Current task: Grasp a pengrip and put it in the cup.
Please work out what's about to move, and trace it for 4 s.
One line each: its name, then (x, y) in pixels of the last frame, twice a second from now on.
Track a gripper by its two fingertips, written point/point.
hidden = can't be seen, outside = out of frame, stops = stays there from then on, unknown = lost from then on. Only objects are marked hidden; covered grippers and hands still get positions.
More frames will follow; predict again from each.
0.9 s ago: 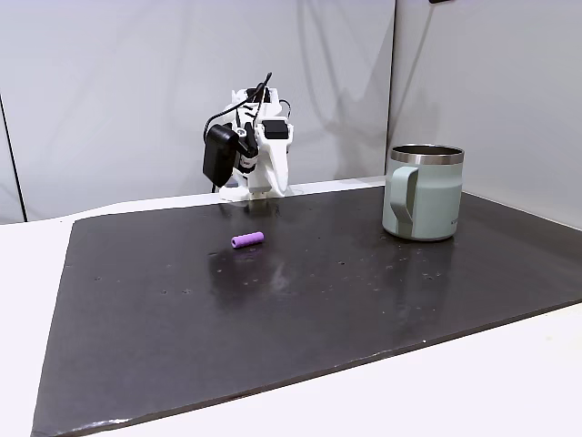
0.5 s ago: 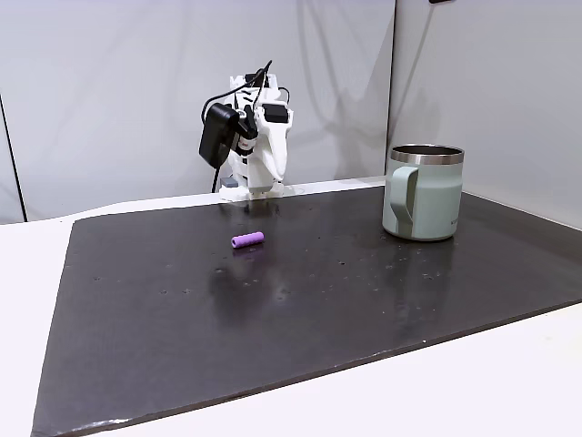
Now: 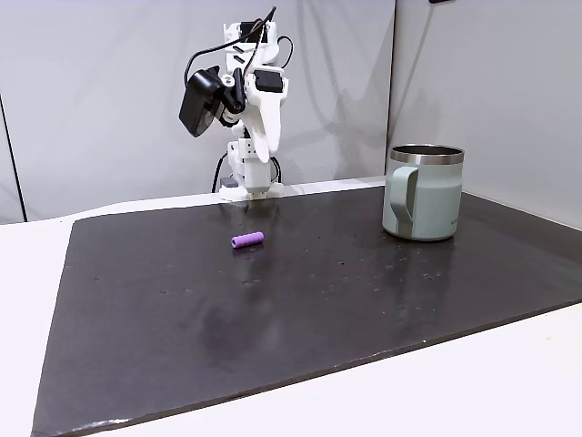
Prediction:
purple pen grip: (247, 239) (247, 239) (247, 239) (244, 237) (258, 214) (299, 160) (340, 116) (378, 114) (416, 111)
white robot gripper: (273, 152)/(265, 162) (266, 191)/(255, 194) (260, 231)/(246, 226) (252, 238)/(243, 232) (264, 216)/(257, 211) (305, 161)/(296, 158) (346, 117)/(335, 115) (383, 114)/(373, 113) (421, 111)/(410, 110)

